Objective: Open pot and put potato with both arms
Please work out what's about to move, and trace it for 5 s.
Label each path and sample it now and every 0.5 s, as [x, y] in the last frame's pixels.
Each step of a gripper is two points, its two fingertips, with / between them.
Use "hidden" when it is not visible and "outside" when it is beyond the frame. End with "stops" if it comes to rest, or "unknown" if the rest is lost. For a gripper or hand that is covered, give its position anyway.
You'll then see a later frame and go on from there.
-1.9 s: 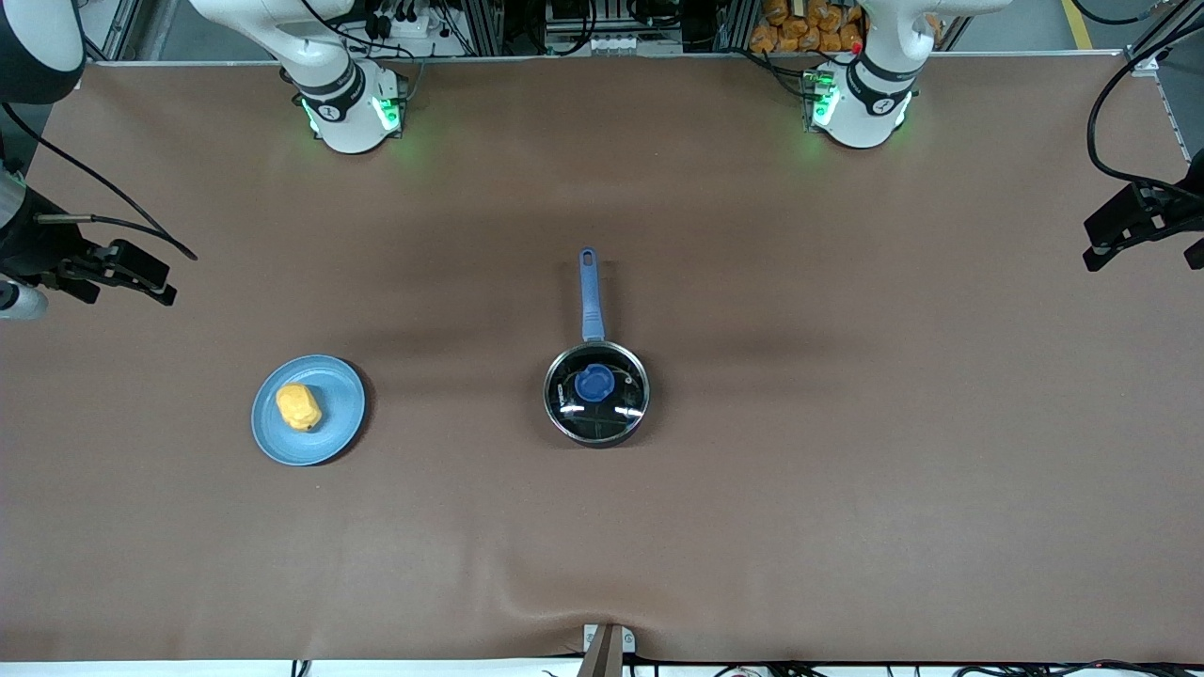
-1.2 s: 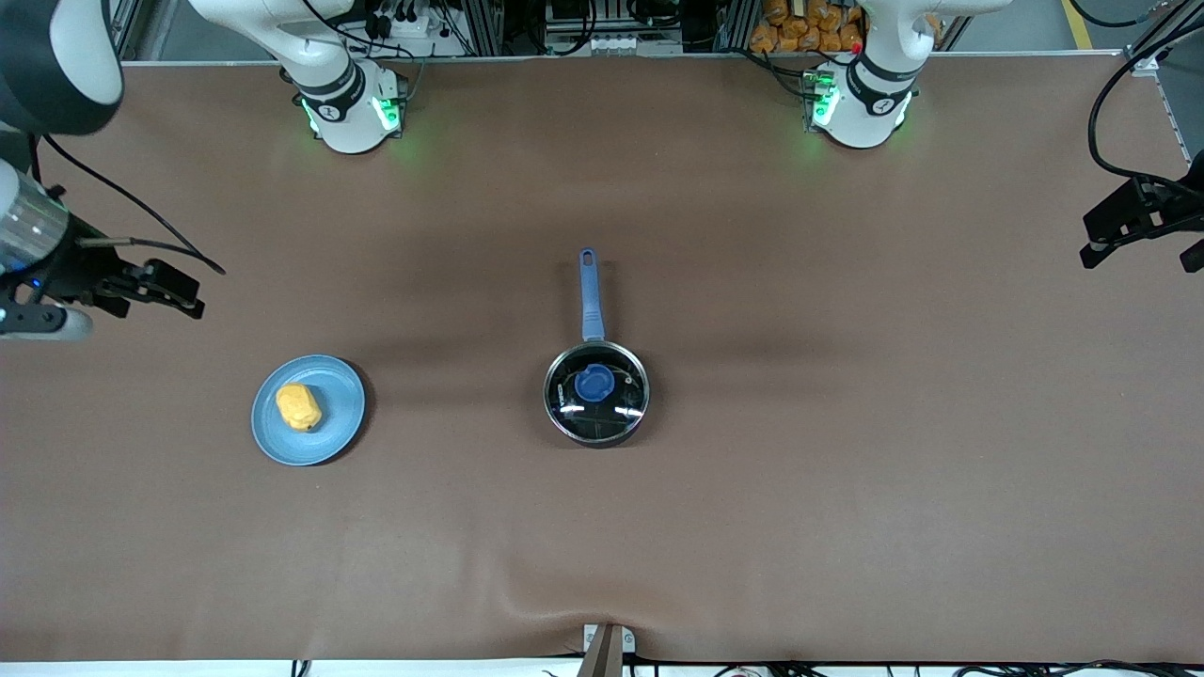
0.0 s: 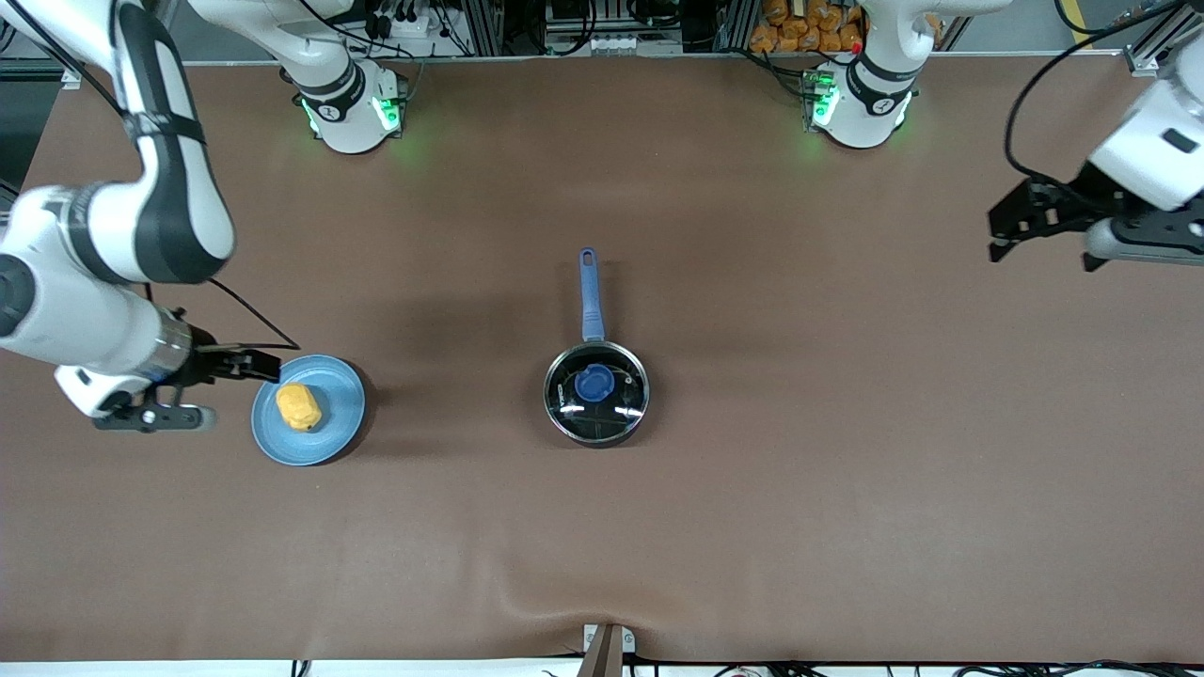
yellow potato: [297, 404] [297, 404] [297, 404] [297, 404] [301, 408] [300, 411] [313, 415] [356, 412] [398, 409] [432, 405] [460, 400]
robot's left gripper: [992, 256]/[1078, 264] [819, 263]/[895, 266] [656, 327]/[719, 320] [601, 370]/[656, 360] [588, 374]/[643, 364] [555, 381]/[611, 371] [563, 392]/[617, 383] [572, 390]/[625, 378] [574, 390]/[626, 378] [580, 390]/[613, 383] [586, 387]/[619, 378]
robot's right gripper: [217, 378]/[277, 377] [267, 408]/[323, 400] [280, 422]/[330, 405] [260, 422]/[310, 402] [272, 414]/[319, 395] [284, 412]/[313, 401] [281, 425]/[311, 414] [330, 414]/[362, 407] [389, 406]/[421, 405] [431, 396]/[462, 401] [451, 392]/[481, 397]

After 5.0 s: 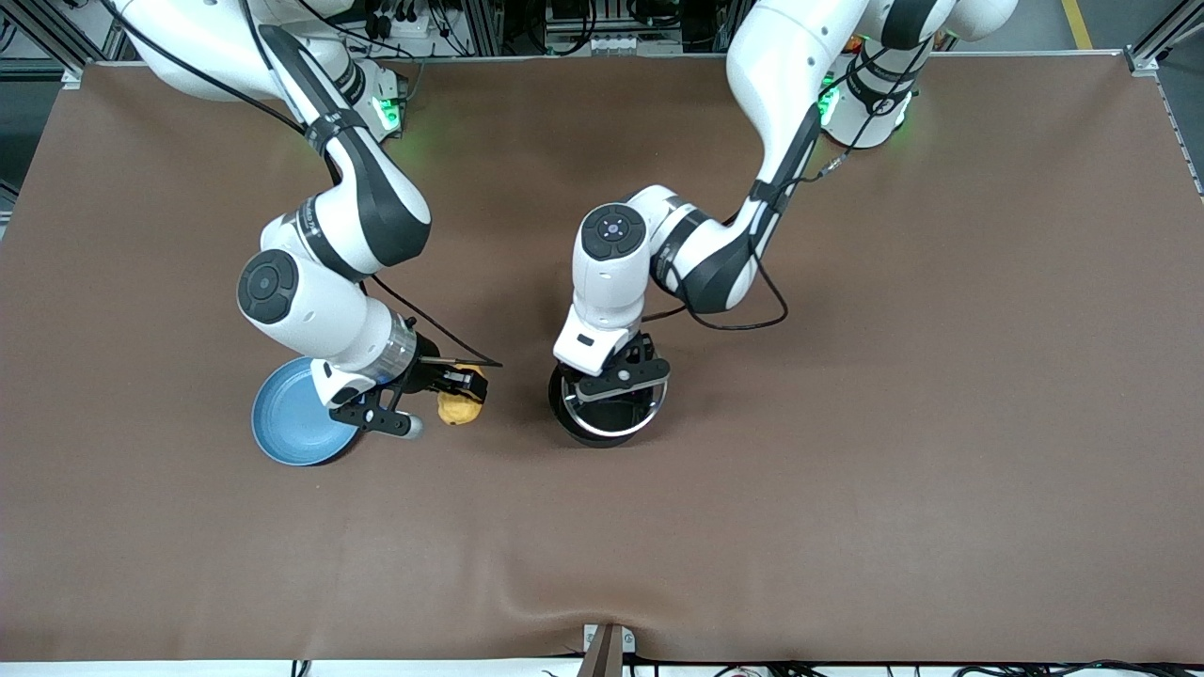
yellow potato: [459, 401] [523, 394] [571, 391] [599, 404] [609, 401] stops
glass lid with blue knob: [613, 387] [674, 360] [772, 334] [820, 344] [830, 364] [843, 392] [831, 405] [822, 410] stops
robot's left gripper: [586, 387]/[619, 378] [640, 356]/[677, 348] [744, 334]/[784, 331] [799, 345]/[836, 343] [805, 360]/[839, 360] [820, 389]/[853, 390] [811, 400]/[844, 402] [804, 401]/[855, 404] [830, 396]/[884, 399] [918, 345]/[986, 352] [1002, 292]/[1085, 300]
robot's right gripper: [451, 392]/[481, 397] [507, 384]/[538, 388] [557, 384]/[589, 386] [585, 403]/[616, 404] [597, 396]/[627, 396] [587, 403]/[629, 404] [550, 401]/[603, 406] [416, 404]/[478, 414] [261, 389]/[328, 403] [179, 348]/[250, 358] [137, 300]/[205, 310]

